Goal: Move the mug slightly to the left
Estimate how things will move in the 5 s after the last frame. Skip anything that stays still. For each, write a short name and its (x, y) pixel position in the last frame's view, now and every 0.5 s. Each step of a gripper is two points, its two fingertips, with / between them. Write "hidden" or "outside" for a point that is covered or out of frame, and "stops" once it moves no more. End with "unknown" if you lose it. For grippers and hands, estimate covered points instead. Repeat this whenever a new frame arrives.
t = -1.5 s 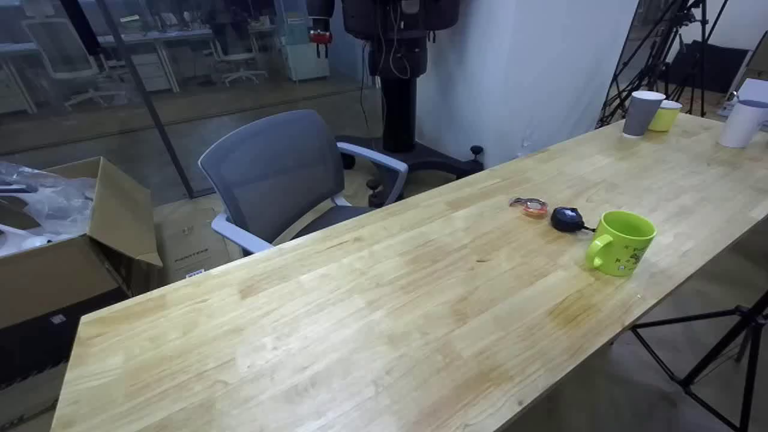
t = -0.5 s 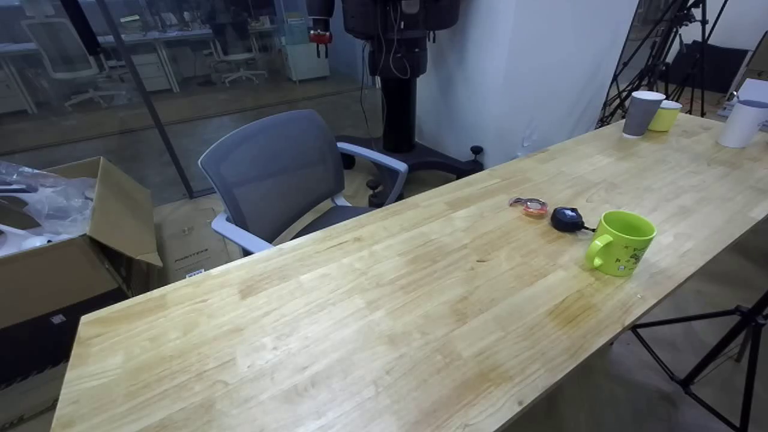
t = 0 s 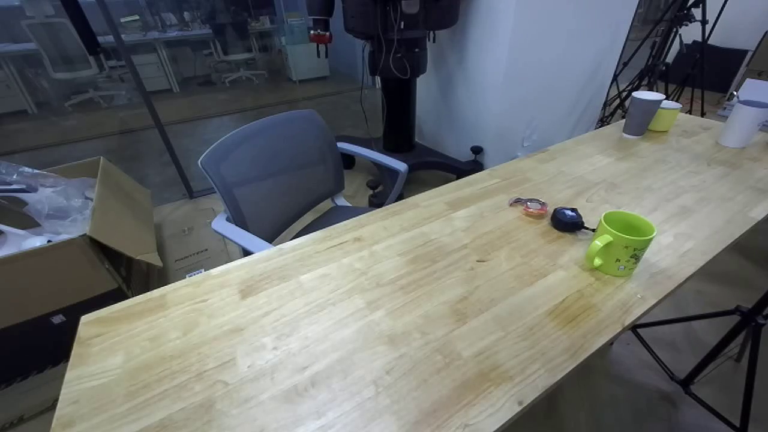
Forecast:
gripper: outside outside outside (711, 102)/(658, 117) (665, 79)/(613, 86) (702, 72)/(650, 75) (714, 77)/(660, 80) (714, 77)/(660, 80) (714, 77)/(660, 80) (696, 105)/(643, 111) (682, 150)/(631, 161)

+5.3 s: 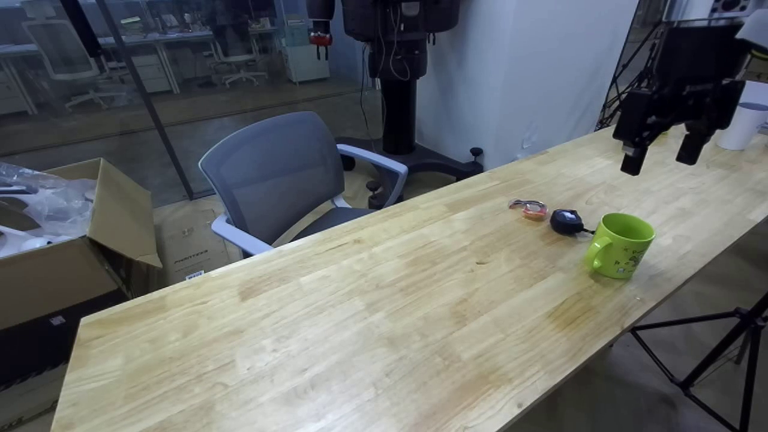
gripper: (682, 161)/(631, 171) (680, 169)/(624, 176) (662, 163)/(607, 168) (649, 168)/(596, 171) (649, 169)/(596, 171) (651, 184)/(598, 188) (666, 224)/(614, 230) (650, 225)/(602, 231) (638, 222)/(592, 228) (627, 227)/(590, 231) (614, 232)/(600, 234)

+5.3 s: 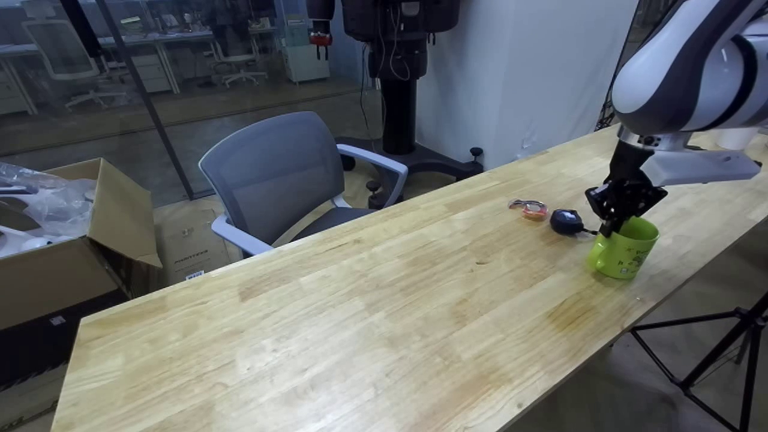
green mug: (624, 247) (626, 248) (626, 248) (614, 247) (559, 238) (544, 239) (544, 260) stops
gripper: (611, 233)/(607, 233) (613, 233)/(609, 233) (613, 233)/(609, 233) (612, 233)/(608, 233) (544, 221)/(540, 221) (534, 223)/(530, 224) (534, 249)/(529, 250) (533, 252)/(529, 253) (554, 245)/(527, 252) (557, 215)/(510, 227) (554, 190)/(506, 202)

